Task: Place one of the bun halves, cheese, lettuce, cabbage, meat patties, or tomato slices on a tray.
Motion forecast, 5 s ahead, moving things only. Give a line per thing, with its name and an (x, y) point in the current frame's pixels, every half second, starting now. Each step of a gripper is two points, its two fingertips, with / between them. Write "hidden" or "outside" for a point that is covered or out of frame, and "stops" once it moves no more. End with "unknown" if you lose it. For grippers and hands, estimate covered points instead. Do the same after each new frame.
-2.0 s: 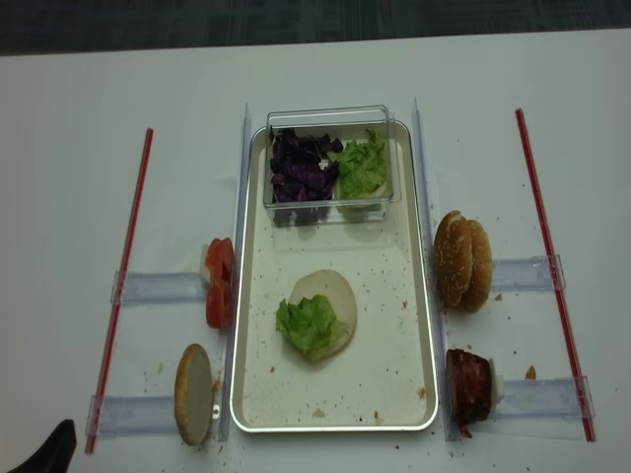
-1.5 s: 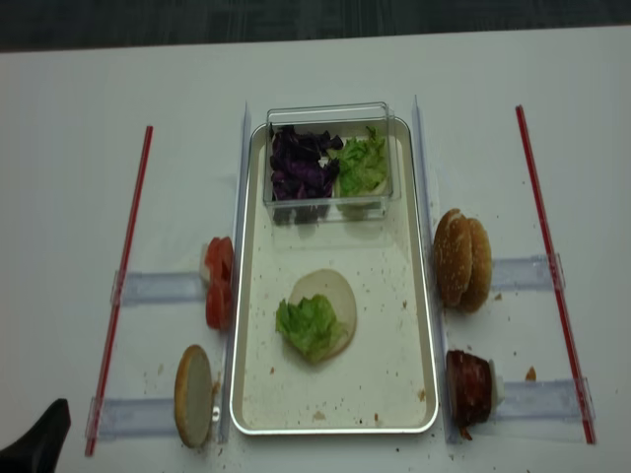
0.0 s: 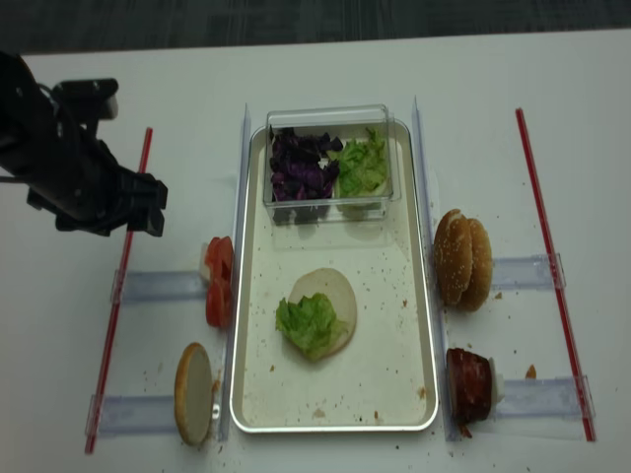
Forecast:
black gripper: (107, 235)/(159, 236) (116, 242)/(168, 244) (135, 251)/(187, 253) (162, 260)/(214, 260) (189, 269)/(241, 268) (206, 275)/(252, 273) (212, 279)/(255, 277) (216, 276)/(253, 275) (216, 279)/(247, 278) (216, 276)/(242, 276) (216, 273)/(237, 273)

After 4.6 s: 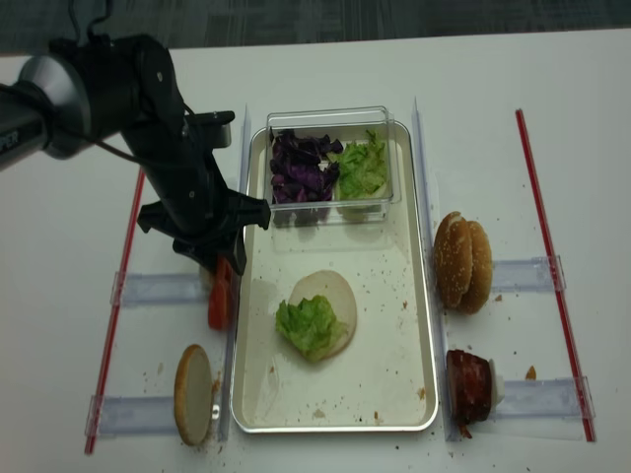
red tomato slice: (225, 283) (225, 283) (225, 283) (223, 283) (222, 269) (221, 254) (231, 249) (258, 259) (286, 245) (311, 239) (325, 269)
black gripper: (216, 274)/(242, 274) (216, 272)/(236, 272) (215, 272)/(230, 272) (215, 271)/(225, 272) (214, 258)/(224, 259) (213, 244)/(223, 245) (224, 239)/(233, 240) (252, 248)/(259, 248) (279, 235)/(286, 233) (304, 231)/(311, 227) (319, 259)/(325, 254)

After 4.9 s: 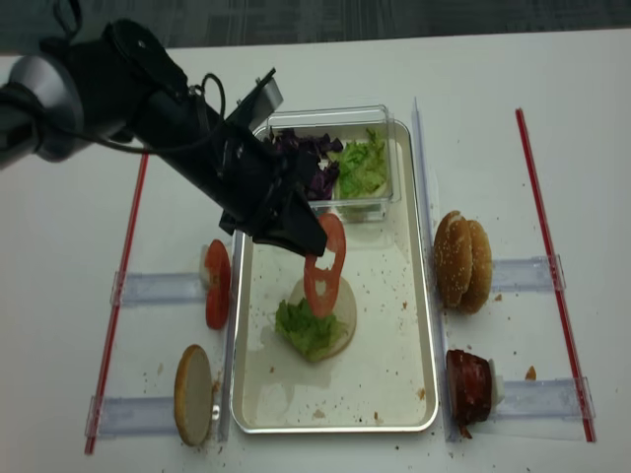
red tomato slice: (324, 265) (325, 286) (325, 300) (327, 297) (327, 298) (325, 299) (325, 312) (325, 320) (324, 318) (325, 312) (325, 305)
black gripper: (318, 256)/(324, 251) (320, 274)/(326, 270) (320, 288)/(326, 283) (321, 285)/(327, 281) (321, 286)/(327, 281) (319, 288)/(325, 283) (319, 299)/(325, 294) (318, 306)/(325, 302) (317, 304)/(324, 299) (317, 298)/(324, 293) (312, 297)/(323, 290)

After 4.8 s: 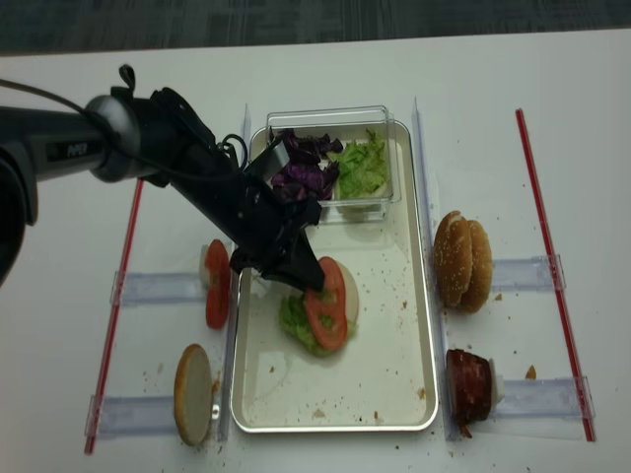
black gripper: (317, 293)/(323, 288) (305, 304)/(322, 293) (301, 284)/(329, 274) (295, 255)/(332, 247) (273, 197)/(313, 194) (217, 155)/(269, 169) (171, 145)/(222, 155) (126, 134)/(175, 141) (118, 141)/(169, 147) (86, 208)/(135, 209) (53, 275)/(102, 271)

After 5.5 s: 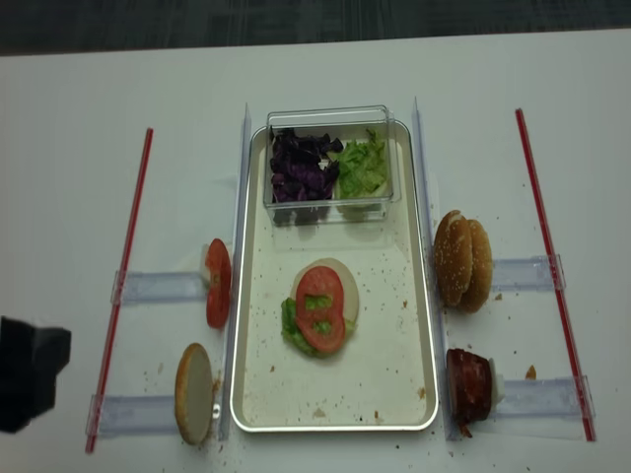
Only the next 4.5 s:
black gripper: (20, 345)/(67, 335) (46, 410)/(68, 406) (64, 438)/(71, 438) (66, 430)/(73, 431) (61, 430)/(68, 431) (55, 428)/(62, 429) (52, 425)/(60, 425) stops

